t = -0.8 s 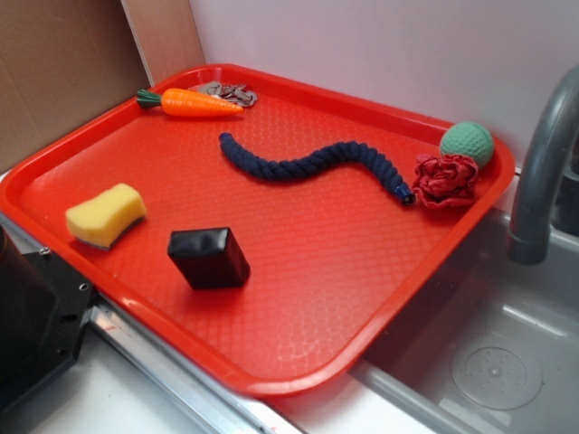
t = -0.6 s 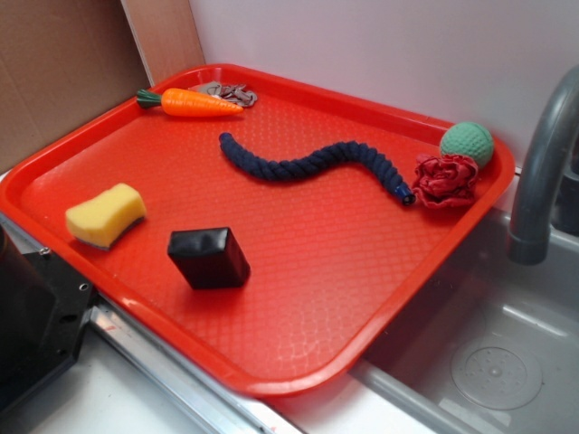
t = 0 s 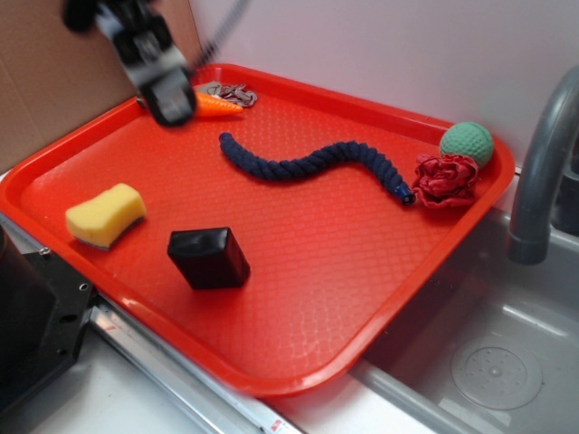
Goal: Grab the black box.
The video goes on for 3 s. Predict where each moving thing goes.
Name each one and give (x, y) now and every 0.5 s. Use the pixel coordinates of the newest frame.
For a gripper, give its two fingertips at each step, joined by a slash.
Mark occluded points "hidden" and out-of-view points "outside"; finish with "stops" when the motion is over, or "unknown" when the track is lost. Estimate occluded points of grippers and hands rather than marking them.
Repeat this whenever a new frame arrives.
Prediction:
black box: (209, 259) (209, 259) (209, 259) (209, 259) (209, 259) (206, 249) (181, 175)
robot's right gripper: (164, 80)/(187, 114) (212, 206)/(189, 266) (196, 212)/(169, 274) (196, 212)/(169, 274) (206, 237)/(186, 297) (222, 254)/(208, 298) (199, 196)/(194, 225)

